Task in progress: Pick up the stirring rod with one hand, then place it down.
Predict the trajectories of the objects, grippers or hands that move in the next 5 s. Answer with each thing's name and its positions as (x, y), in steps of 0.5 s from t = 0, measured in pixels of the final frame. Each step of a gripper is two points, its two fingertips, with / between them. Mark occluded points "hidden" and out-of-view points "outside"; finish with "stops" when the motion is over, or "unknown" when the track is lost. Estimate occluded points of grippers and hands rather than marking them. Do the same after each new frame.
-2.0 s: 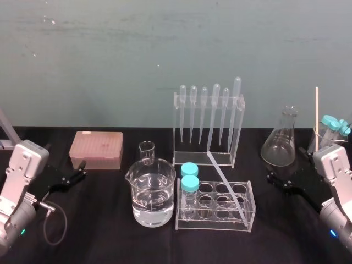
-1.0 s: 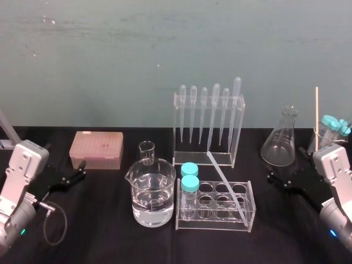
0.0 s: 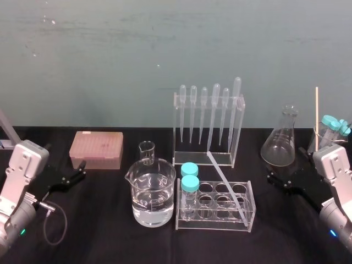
translucent white stirring rod: (228, 189) (228, 189) (228, 189) (228, 189) (228, 189) (228, 188) (228, 188) (229, 188) (231, 170) (233, 153) (239, 129)
robot's right gripper: (267, 165)/(297, 150) (267, 143)/(300, 125) (213, 155)/(241, 124) (200, 166)/(223, 140) (197, 174)/(218, 152) (198, 174)/(218, 152) (201, 169)/(213, 156) (208, 165)/(211, 162) (209, 165)/(211, 162) (215, 142)/(217, 140) (232, 97)/(234, 95)

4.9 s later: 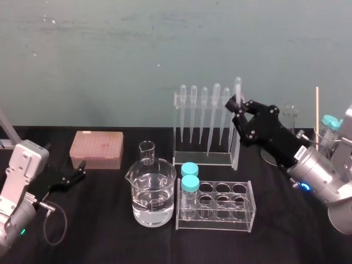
translucent white stirring rod: (238, 127) (244, 138) (247, 142) stops
robot's right gripper: (228, 100)/(230, 98) (239, 113)/(241, 111) stops

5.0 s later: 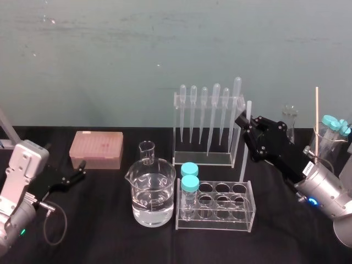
translucent white stirring rod: (246, 142) (244, 153) (237, 165) (234, 178) (232, 185) (232, 185) (229, 188) stops
robot's right gripper: (238, 115)/(240, 113) (234, 127)/(235, 125) (226, 141)/(228, 138) (219, 154)/(221, 152) (216, 163)/(217, 160) (216, 162)/(218, 160) (211, 166)/(219, 154) (207, 172)/(222, 149) (219, 138)/(240, 113) (252, 136)/(277, 122) (250, 146)/(274, 133)

